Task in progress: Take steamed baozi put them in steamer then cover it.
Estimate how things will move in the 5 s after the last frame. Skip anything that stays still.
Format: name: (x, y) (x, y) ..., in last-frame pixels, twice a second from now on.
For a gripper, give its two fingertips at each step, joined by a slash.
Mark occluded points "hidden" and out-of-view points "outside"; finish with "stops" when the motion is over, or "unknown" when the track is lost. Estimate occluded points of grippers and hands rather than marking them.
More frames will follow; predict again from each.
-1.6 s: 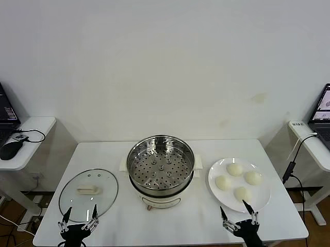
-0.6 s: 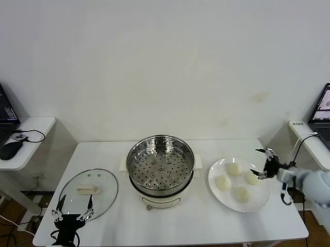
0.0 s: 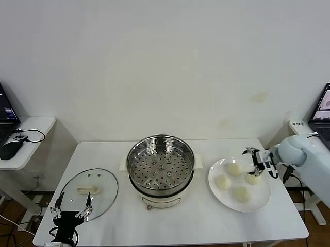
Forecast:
white baozi: (235, 169) (235, 169) (235, 169) (234, 162) (233, 154) (226, 143) (189, 136) (162, 144) (156, 150) stops
robot's left gripper: (63, 193)/(89, 192) (62, 190)/(87, 190) (59, 189)/(85, 189) (58, 189)/(84, 188) (58, 189)/(84, 189) (60, 192)/(86, 190) (59, 190)/(84, 188) (54, 189)/(80, 187) (52, 189)/(79, 187) (53, 188)/(79, 186) (52, 186)/(79, 184)
robot's right gripper: (241, 161)/(247, 178) (236, 160)/(241, 176) (234, 163)/(240, 179) (233, 164)/(237, 176) (234, 157)/(238, 169) (217, 130)/(222, 143) (173, 132)/(182, 144) (151, 144)/(163, 153) (152, 149)/(165, 155) (151, 147)/(169, 154) (172, 132)/(186, 147)

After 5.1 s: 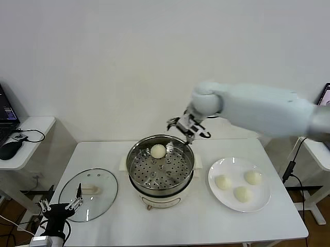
white baozi: (223, 182) (223, 182) (223, 182) (223, 182) (223, 182) (222, 182) (225, 174) (222, 160) (190, 144) (155, 152) (141, 164)
robot's left gripper: (52, 185)/(79, 183) (51, 183)/(78, 182) (49, 184)/(76, 183) (46, 185)/(73, 184) (44, 185)/(71, 184) (45, 186)/(72, 184) (45, 185)/(72, 184) (49, 181)/(75, 181) (46, 181)/(73, 180) (43, 181)/(70, 179) (43, 181)/(70, 179)
robot's right gripper: (182, 132)/(195, 148) (222, 152)/(230, 171) (231, 168)/(239, 187) (230, 174)/(237, 192) (224, 176)/(229, 194) (221, 176)/(225, 191) (225, 174)/(228, 186) (220, 148)/(223, 162) (180, 136)/(182, 152) (150, 149)/(151, 164) (141, 158)/(143, 172)

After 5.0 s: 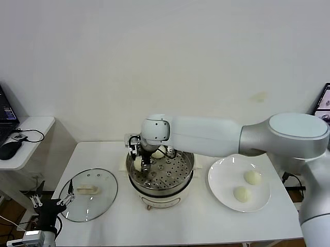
white baozi: (242, 194) (242, 194) (242, 194) (242, 194) (242, 194) (242, 194) (242, 194) (243, 193) (243, 183) (227, 156) (200, 142)
robot's left gripper: (43, 181)/(70, 179) (44, 181)/(71, 179) (47, 179)/(74, 178) (51, 182)/(77, 181) (51, 185)/(78, 184) (50, 186)/(77, 185) (49, 186)/(76, 185) (49, 186)/(75, 185) (49, 184)/(76, 183) (50, 180)/(77, 180) (45, 182)/(73, 181)
robot's right gripper: (141, 158)/(143, 172) (144, 154)/(146, 172) (182, 144)/(187, 163) (230, 160)/(239, 181) (245, 178)/(254, 198) (245, 184)/(253, 204) (243, 185)/(250, 204) (242, 189)/(247, 203) (243, 181)/(247, 195) (229, 140)/(231, 154) (182, 137)/(188, 151)

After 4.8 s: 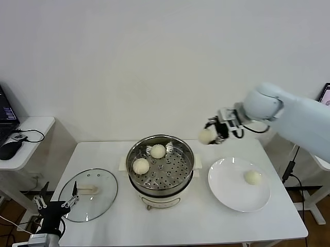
white baozi: (207, 136) (190, 151) (174, 166) (160, 178) stops
robot's left gripper: (47, 182)/(75, 181) (42, 183)/(70, 181) (41, 183)/(69, 181) (41, 184)/(69, 182) (40, 181)/(69, 179) (45, 178)/(73, 177) (49, 178)/(77, 178) (49, 180)/(76, 180) (48, 180)/(75, 180) stops
robot's right gripper: (200, 131)/(204, 145) (164, 150)/(173, 162) (155, 168)/(168, 176) (155, 177)/(170, 184) (157, 159)/(175, 171) (204, 137)/(213, 156) (243, 155)/(248, 174) (257, 165)/(261, 184) (254, 169)/(258, 186) (252, 169)/(255, 185) (251, 172)/(253, 184)

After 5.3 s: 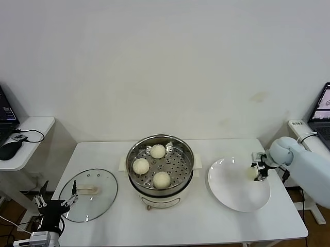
white baozi: (254, 173) (234, 147) (196, 142) (178, 152) (177, 159) stops
robot's left gripper: (47, 181)/(74, 181) (50, 178)/(77, 178) (49, 177)/(77, 177) (46, 177)/(74, 176) (47, 178)/(74, 177) (46, 177)/(74, 176) (47, 180)/(74, 178) (48, 180)/(74, 183) (47, 179)/(63, 190) (65, 180)/(71, 192) (78, 179)/(81, 191)
robot's right gripper: (252, 168)/(255, 181) (237, 141)/(239, 155) (194, 133)/(195, 149) (177, 148)/(178, 163) (178, 155)/(179, 169) (178, 146)/(178, 165) (185, 132)/(177, 151) (208, 118)/(189, 131) (287, 145)/(262, 147) (324, 162)/(294, 160) outside/(309, 169)

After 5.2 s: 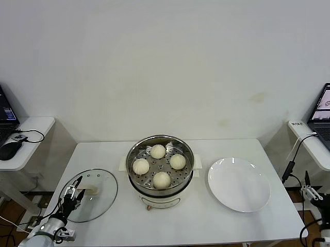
glass lid with cream handle: (88, 196) (89, 192) (89, 192) (89, 192) (85, 184) (82, 175) (90, 168) (118, 163) (145, 157) (156, 158) (159, 161)
robot's left gripper: (81, 177)/(84, 190) (82, 170)/(86, 183) (81, 169)/(86, 182) (83, 172)/(86, 179) (82, 173)/(83, 174) (70, 166)/(70, 167) (81, 146)/(81, 147) (115, 138)/(116, 139) (139, 137)/(140, 138) (153, 138)/(154, 140) (158, 142)/(158, 144)
robot's right gripper: outside/(311, 171) outside/(311, 175) outside/(309, 176) outside/(304, 177) (329, 180)/(298, 176) (318, 178)/(288, 176) (296, 180)/(269, 180) (275, 184)/(250, 186) (263, 187)/(240, 189) (258, 189)/(235, 192) (255, 189)/(233, 192)

